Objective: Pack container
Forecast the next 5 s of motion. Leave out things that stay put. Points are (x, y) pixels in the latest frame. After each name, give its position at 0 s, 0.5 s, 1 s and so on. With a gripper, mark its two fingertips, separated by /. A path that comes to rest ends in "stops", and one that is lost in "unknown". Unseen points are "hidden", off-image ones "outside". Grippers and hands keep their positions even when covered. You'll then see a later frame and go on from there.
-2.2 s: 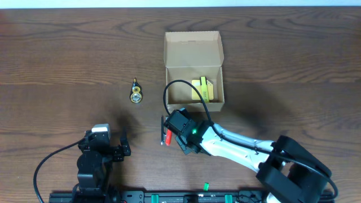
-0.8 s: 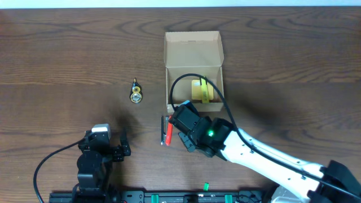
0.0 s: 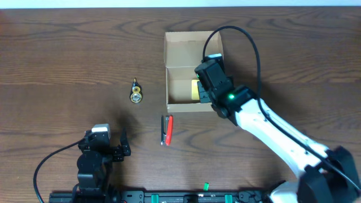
small blue and white staple box: hidden hidden (192, 94) (179, 95) stops
robot's right gripper: (207, 83)/(213, 82) (204, 92)/(210, 91) (198, 88)/(209, 86) (196, 77)/(209, 73) (206, 93)/(239, 83) (230, 124)/(263, 121) (234, 135)/(266, 134) (242, 130)/(272, 132) (263, 131)/(293, 137) (262, 133)/(291, 138) (254, 136)/(284, 135)

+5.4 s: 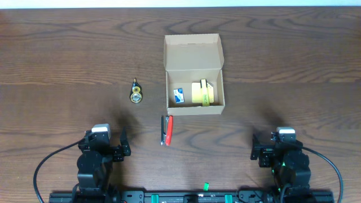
robot's left gripper: (96, 131)/(124, 129) (96, 131)/(124, 128) (94, 132)/(121, 127) (91, 114)/(119, 107) (97, 95)/(124, 89) (111, 94)/(136, 90) (121, 96)/(146, 93) (112, 100)/(139, 95) (113, 99)/(137, 91) (114, 105)/(138, 97) (112, 91)/(136, 87)

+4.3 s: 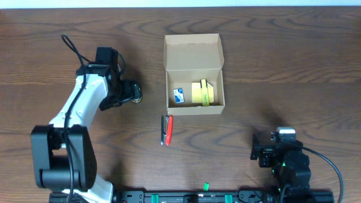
robot's left gripper: (113, 104)/(137, 96) (113, 96)/(137, 91) (113, 91)/(137, 89) (122, 92)/(145, 91) (122, 96)/(146, 95) (125, 96)/(143, 95) (127, 95)/(141, 95) (128, 95)/(141, 95) (130, 96)/(141, 95) stops

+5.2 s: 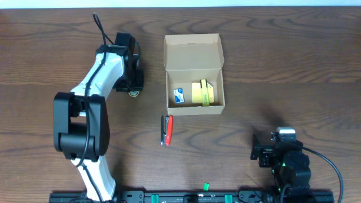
black and yellow correction tape: (134, 87) hidden hidden hidden hidden (186, 94) (186, 95) (188, 98) (189, 101) stops
robot's left gripper: (128, 88)/(139, 88) (129, 65)/(140, 65) (154, 55)/(165, 57) (174, 64)/(185, 67) (174, 85)/(185, 87) (180, 93)/(191, 96) (180, 94)/(190, 97) (177, 93)/(191, 97) (178, 89)/(193, 93) (177, 64)/(192, 67) (153, 87)/(171, 87)

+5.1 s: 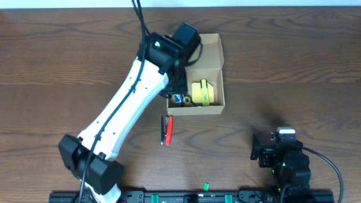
robot's left gripper: (151, 89)/(175, 89) (140, 114)/(169, 111) (146, 133)/(173, 131) (150, 132)/(176, 127) (154, 137)/(178, 127) (154, 141)/(178, 131) (155, 142)/(178, 133) (154, 139)/(178, 132) (153, 137)/(177, 131) (155, 136)/(176, 131) (160, 135)/(171, 132)

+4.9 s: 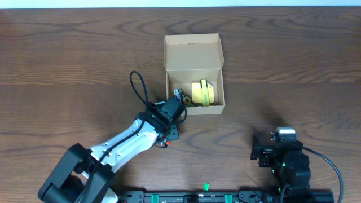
red and black stapler: (167, 130) (167, 130) (167, 129) hidden hidden hidden hidden hidden hidden (182, 92) (188, 94)
robot's left gripper: (159, 135)/(172, 132) (162, 134)/(169, 133) (163, 133)/(169, 132) (161, 130)/(167, 128) (156, 123)/(162, 122) (169, 94)/(176, 93) (180, 83)/(186, 82) (178, 85)/(184, 85) (180, 90)/(186, 91) (177, 90)/(189, 91) (177, 90)/(190, 91)

